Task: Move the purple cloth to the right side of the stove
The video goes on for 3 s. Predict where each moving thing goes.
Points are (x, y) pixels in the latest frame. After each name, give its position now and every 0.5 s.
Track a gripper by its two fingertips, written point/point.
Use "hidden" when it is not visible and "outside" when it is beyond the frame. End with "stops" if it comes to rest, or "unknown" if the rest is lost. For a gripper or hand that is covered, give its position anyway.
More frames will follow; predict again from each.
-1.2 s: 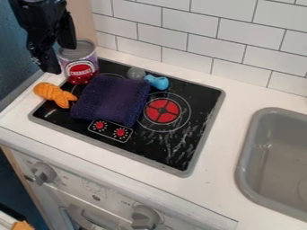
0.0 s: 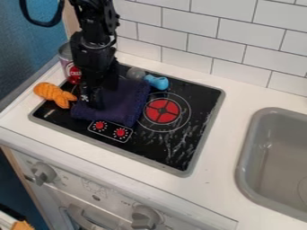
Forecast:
purple cloth: (111, 100) (115, 101) (131, 107) (167, 121) (197, 137) (209, 145) (207, 146)
black robot gripper: (98, 109)/(113, 89) (102, 110)/(118, 91) (119, 115)/(136, 96) (154, 127)/(175, 107) (183, 143)/(208, 124) (200, 155)/(227, 138) (198, 158)/(225, 141)

